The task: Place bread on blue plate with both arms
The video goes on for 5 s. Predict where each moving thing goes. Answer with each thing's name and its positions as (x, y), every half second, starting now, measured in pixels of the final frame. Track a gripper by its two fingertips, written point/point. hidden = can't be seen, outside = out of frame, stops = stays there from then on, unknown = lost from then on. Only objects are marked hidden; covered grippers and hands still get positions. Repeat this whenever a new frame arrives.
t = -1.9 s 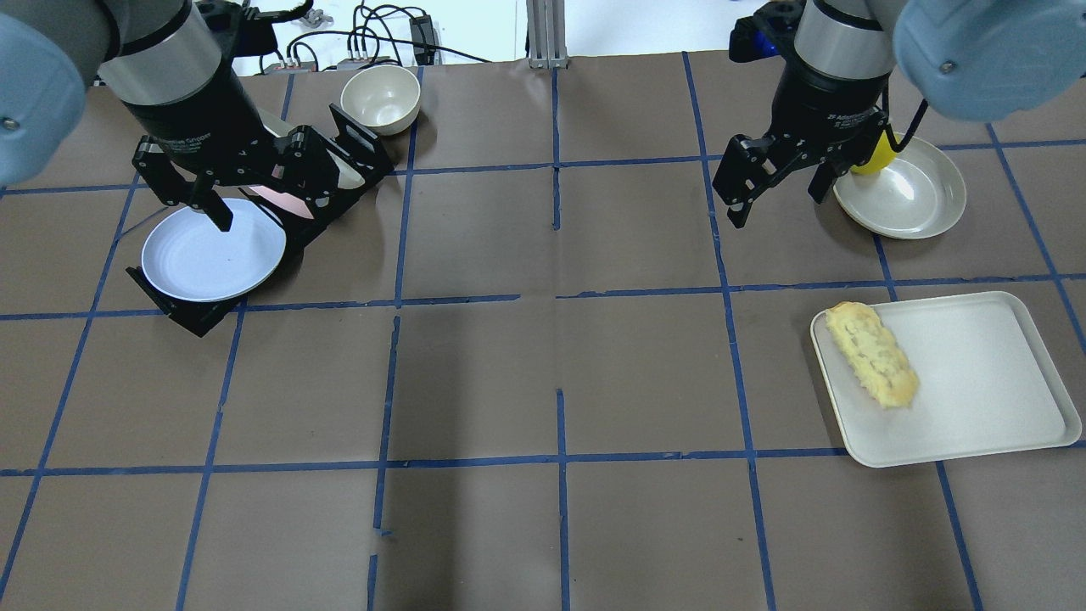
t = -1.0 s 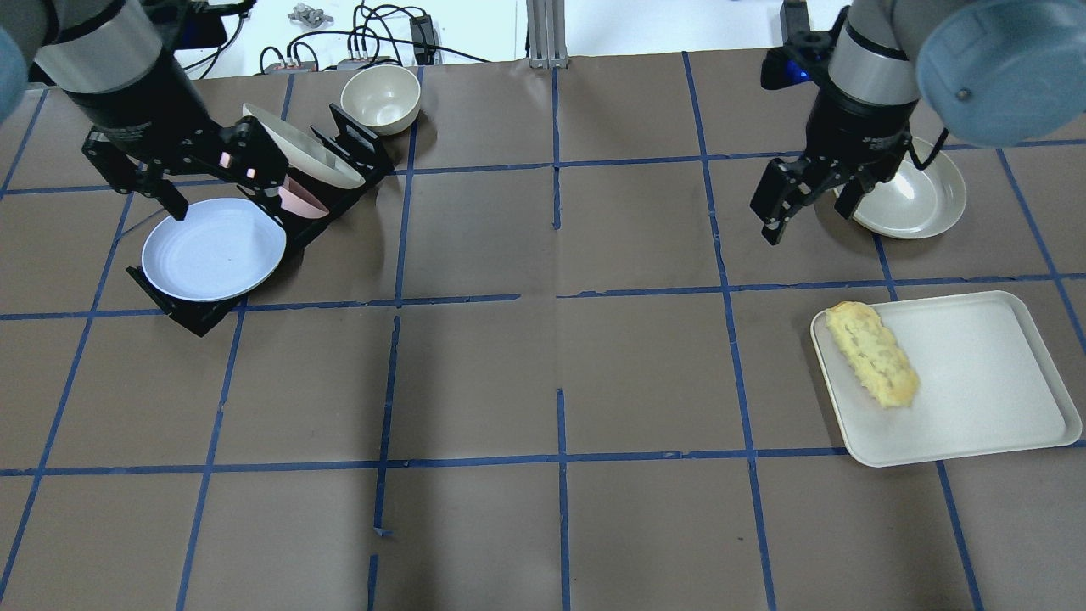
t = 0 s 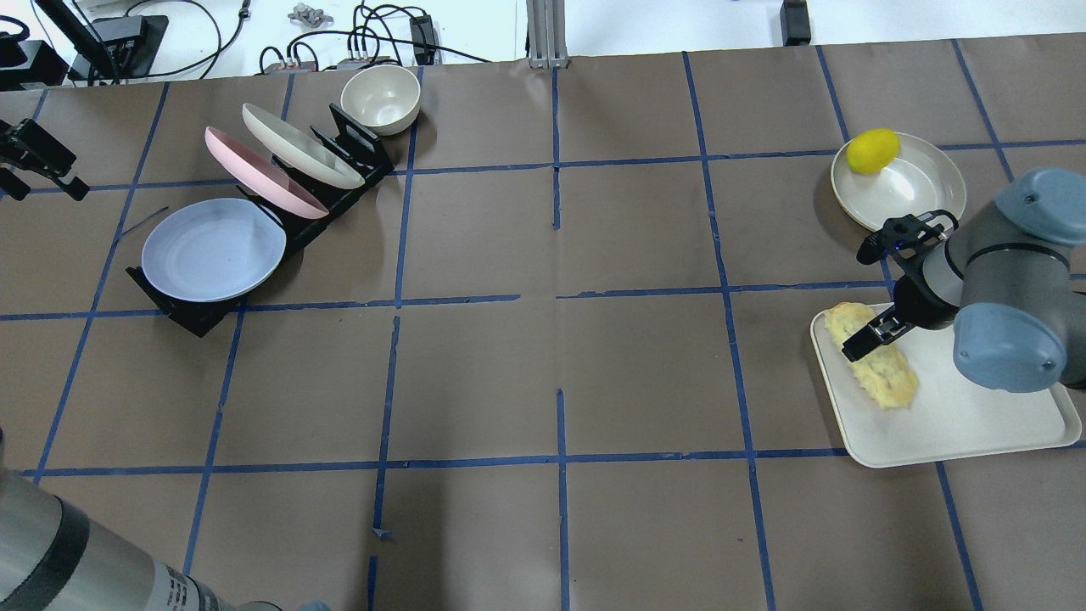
yellow bread: (872, 353) (877, 350) (883, 315) (846, 285) (808, 255) (800, 243) stops
blue plate: (214, 249) (214, 249) (214, 249) (214, 249) (214, 249) (211, 249) (193, 248) (197, 250) (268, 256) (340, 262) (416, 266)
robot's left gripper: (27, 195)/(82, 194) (85, 205)/(126, 201) (136, 233)/(170, 223) (149, 248)/(180, 235) (159, 253)/(185, 241) (170, 247)/(175, 245) (149, 242)/(152, 240) (119, 243)/(123, 242) (201, 255)/(207, 253) (352, 235)/(358, 235) (465, 238)/(471, 238)
robot's right gripper: (850, 352)/(896, 324) (856, 355)/(884, 345) (871, 310)/(882, 308) (835, 253)/(848, 251) (780, 228)/(794, 226) (786, 229)/(802, 226) stops

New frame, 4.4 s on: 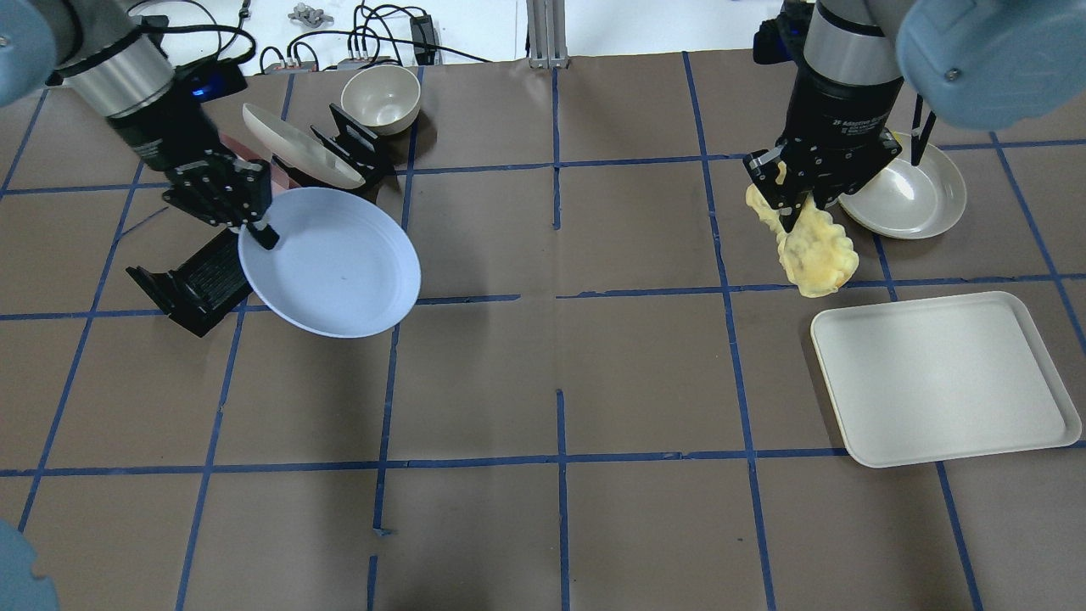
yellow bread: (806, 241) (805, 242) (805, 243) (804, 244) (701, 241) (628, 229) (593, 236) (581, 252) (587, 260) stops
blue plate: (329, 261) (405, 265) (481, 269) (557, 273) (569, 287) stops
robot's left gripper: (328, 237)/(334, 237) (453, 237)/(459, 236) (503, 247)/(508, 247) (507, 258)/(515, 257) (463, 236)/(506, 234) (356, 215)/(421, 215) (311, 213)/(384, 217) (277, 204)/(353, 207) (259, 199)/(339, 203) stops
robot's right gripper: (788, 226)/(806, 223) (788, 229)/(806, 226) (787, 230)/(806, 227) (774, 230)/(793, 227) (681, 226)/(699, 222) (618, 211)/(636, 207) (568, 218)/(585, 215) (564, 238)/(586, 233) (556, 237)/(613, 227) (598, 203)/(661, 194) (693, 163)/(761, 153)

